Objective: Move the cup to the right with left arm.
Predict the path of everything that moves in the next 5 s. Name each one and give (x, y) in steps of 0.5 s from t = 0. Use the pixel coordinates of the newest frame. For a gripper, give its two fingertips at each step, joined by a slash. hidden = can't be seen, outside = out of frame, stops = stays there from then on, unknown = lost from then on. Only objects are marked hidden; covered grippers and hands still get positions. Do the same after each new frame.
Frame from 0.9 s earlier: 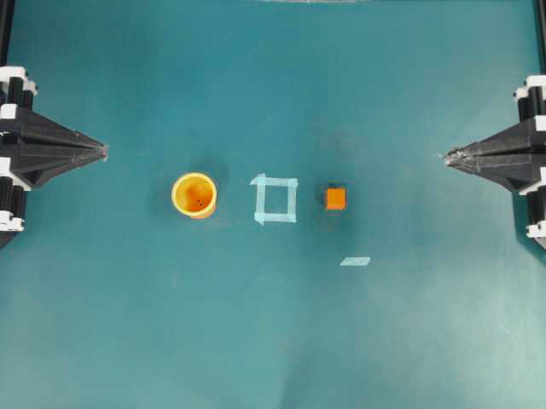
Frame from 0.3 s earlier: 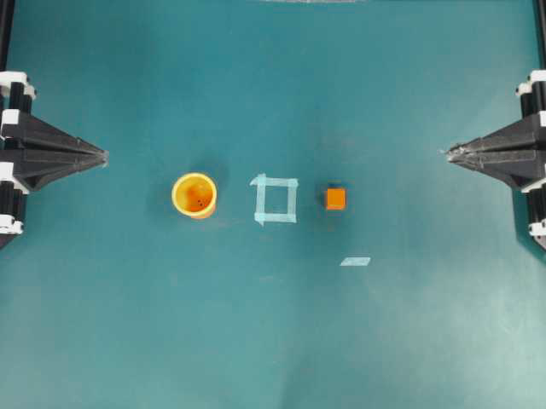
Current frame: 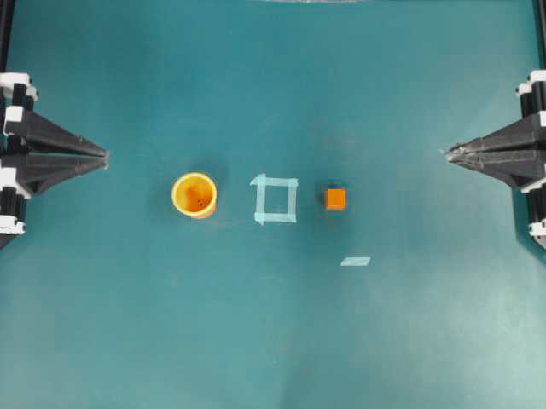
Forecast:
orange plastic cup: (195, 195) (195, 195) (195, 195) (195, 195) (195, 195) (206, 194) (225, 193) (244, 191) (285, 190) (325, 190) (372, 173)
robot's left gripper: (106, 150)/(104, 169) (116, 138)/(111, 191) (146, 147)/(143, 205) (155, 162)/(153, 215) (178, 171)/(177, 221) (204, 173)/(204, 221) (205, 178)/(204, 220) (228, 174)/(227, 218) (289, 173)/(289, 217) (330, 173)/(331, 218) (372, 166)/(374, 209)

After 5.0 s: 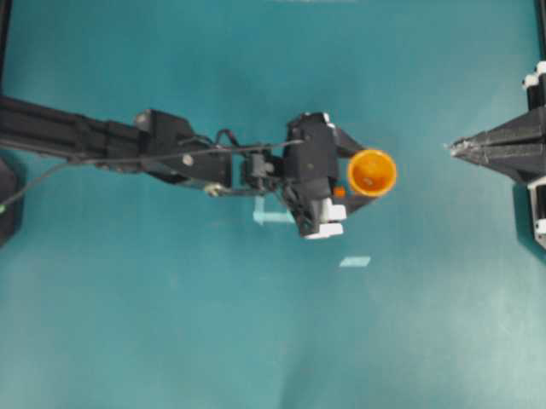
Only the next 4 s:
orange plastic cup: (372, 173) (393, 180) (397, 182) (401, 185) stops
robot's left gripper: (372, 166)/(374, 209) (386, 171)/(389, 214) (382, 179)/(383, 222) (391, 176)/(393, 218) stops

